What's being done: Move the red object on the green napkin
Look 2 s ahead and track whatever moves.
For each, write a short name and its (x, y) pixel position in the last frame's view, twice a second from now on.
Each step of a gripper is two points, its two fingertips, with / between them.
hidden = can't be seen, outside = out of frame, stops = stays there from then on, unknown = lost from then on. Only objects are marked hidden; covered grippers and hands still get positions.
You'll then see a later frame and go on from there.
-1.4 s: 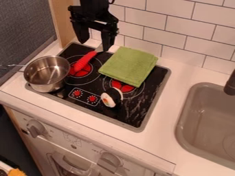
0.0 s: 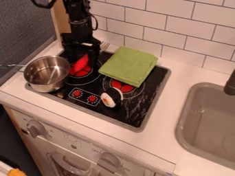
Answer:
red-handled fork: (89, 58) (90, 56) (100, 50) (112, 57) (116, 70)
toy sushi roll: (112, 97) (112, 97) (112, 97) (111, 98) (104, 98)
black robot gripper: (71, 62)/(92, 67) (80, 60)/(92, 63) (92, 53)/(103, 56) (103, 60)/(115, 63) (105, 67)/(124, 72)

